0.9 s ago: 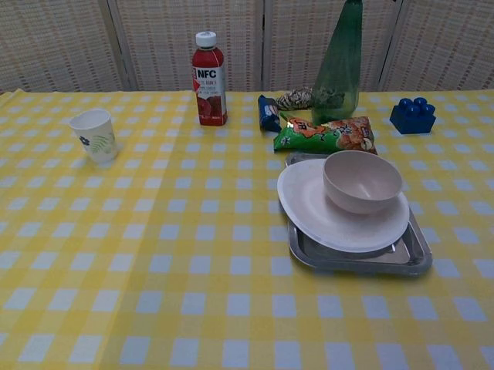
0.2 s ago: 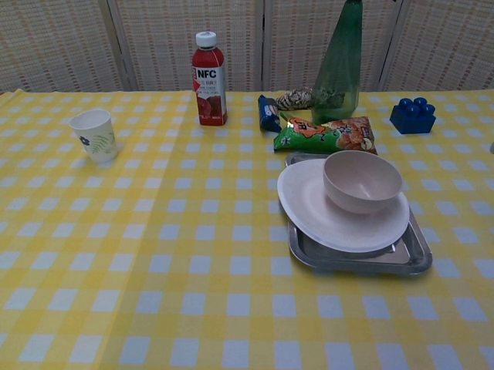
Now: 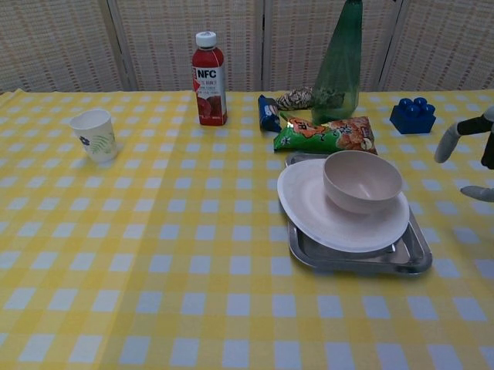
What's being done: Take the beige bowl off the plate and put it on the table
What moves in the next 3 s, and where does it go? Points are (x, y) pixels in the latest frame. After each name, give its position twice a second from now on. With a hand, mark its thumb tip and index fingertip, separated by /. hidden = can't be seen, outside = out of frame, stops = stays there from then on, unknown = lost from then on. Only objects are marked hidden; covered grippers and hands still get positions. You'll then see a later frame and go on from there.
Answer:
beige bowl: (362, 182) (363, 182) (373, 175) (298, 112) (239, 161) (216, 186) (233, 180)
five-fingered robot hand: (462, 190)/(438, 160) (404, 214)/(390, 194) (386, 197)/(384, 184) (316, 137)/(312, 122) (281, 173)/(248, 119) (330, 177)/(293, 115) (435, 150)/(418, 113)

